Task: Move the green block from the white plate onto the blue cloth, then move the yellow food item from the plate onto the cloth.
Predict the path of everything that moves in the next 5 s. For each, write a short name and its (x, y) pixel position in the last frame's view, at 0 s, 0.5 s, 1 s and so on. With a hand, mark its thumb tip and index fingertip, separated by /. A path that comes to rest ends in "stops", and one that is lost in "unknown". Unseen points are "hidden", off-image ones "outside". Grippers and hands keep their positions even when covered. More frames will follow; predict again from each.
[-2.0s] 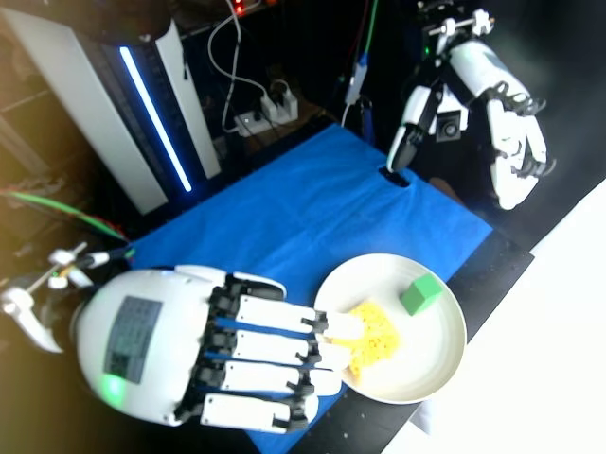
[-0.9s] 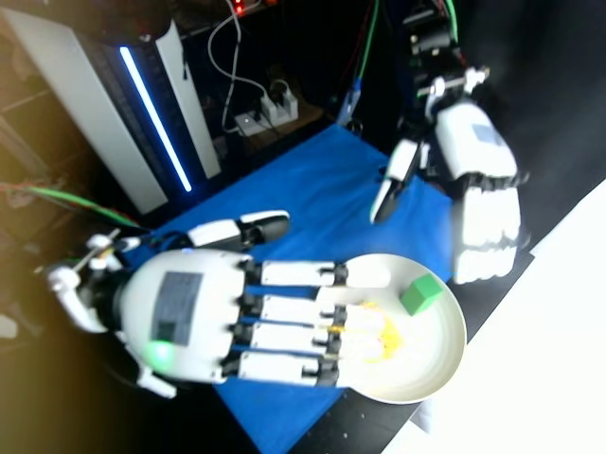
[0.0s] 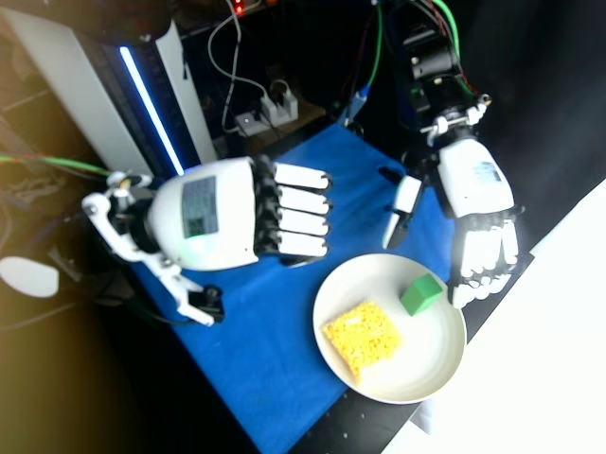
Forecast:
green block: (421, 294) (421, 294) (421, 294) (421, 294) (421, 294) (419, 292) (412, 281) (425, 259) (408, 227) (377, 206) (360, 202)
left robot hand: (299, 194)/(328, 185) (290, 180)/(365, 181) (284, 174)/(363, 156) (282, 170)/(362, 146) (279, 166)/(364, 149) (280, 166)/(364, 150) (282, 167)/(366, 154) (283, 167)/(367, 152) (282, 168)/(367, 159) (278, 171)/(365, 175) (275, 168)/(366, 186)
right robot hand: (387, 247)/(457, 305) (382, 250)/(452, 310) (391, 258)/(454, 316) (399, 265)/(457, 321) (391, 272)/(445, 328) (388, 278)/(431, 325) (395, 274)/(412, 291) (408, 251)/(423, 267) (394, 215)/(402, 230) (367, 191)/(369, 204) (351, 187)/(354, 206)

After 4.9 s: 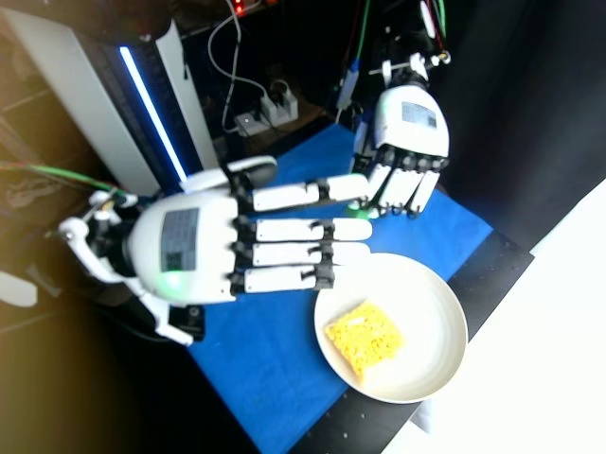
left robot hand: (275, 167)/(366, 185) (276, 172)/(364, 190) (275, 167)/(365, 189) (277, 169)/(365, 181) (310, 222)/(423, 265) (321, 275)/(413, 290) (332, 284)/(417, 324) (344, 292)/(420, 358) (343, 304)/(404, 356) (338, 312)/(391, 355) (335, 313)/(385, 352)
right robot hand: (352, 185)/(354, 205) (347, 191)/(352, 209) (346, 194)/(354, 217) (308, 179)/(356, 230) (315, 173)/(375, 237) (312, 189)/(375, 256) (337, 188)/(411, 250) (362, 186)/(448, 243) (358, 185)/(449, 242) stops

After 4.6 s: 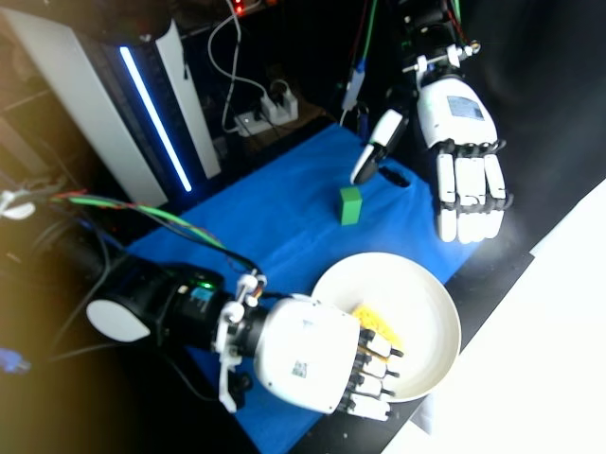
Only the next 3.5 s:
yellow noodle block: (361, 338) (356, 338) (351, 338) (349, 284) (305, 240) (271, 248) (270, 253) (270, 253)
left robot hand: (337, 313)/(389, 355) (334, 313)/(384, 352) (331, 313)/(380, 349) (330, 264)/(376, 276) (289, 221)/(320, 226) (257, 229)/(287, 234) (246, 208)/(318, 203) (233, 193)/(303, 186)
right robot hand: (354, 183)/(446, 240) (355, 183)/(447, 240) (355, 183)/(448, 239) (362, 185)/(449, 241) (361, 187)/(452, 243) (361, 185)/(454, 241) (360, 181)/(451, 234) (347, 139)/(457, 159)

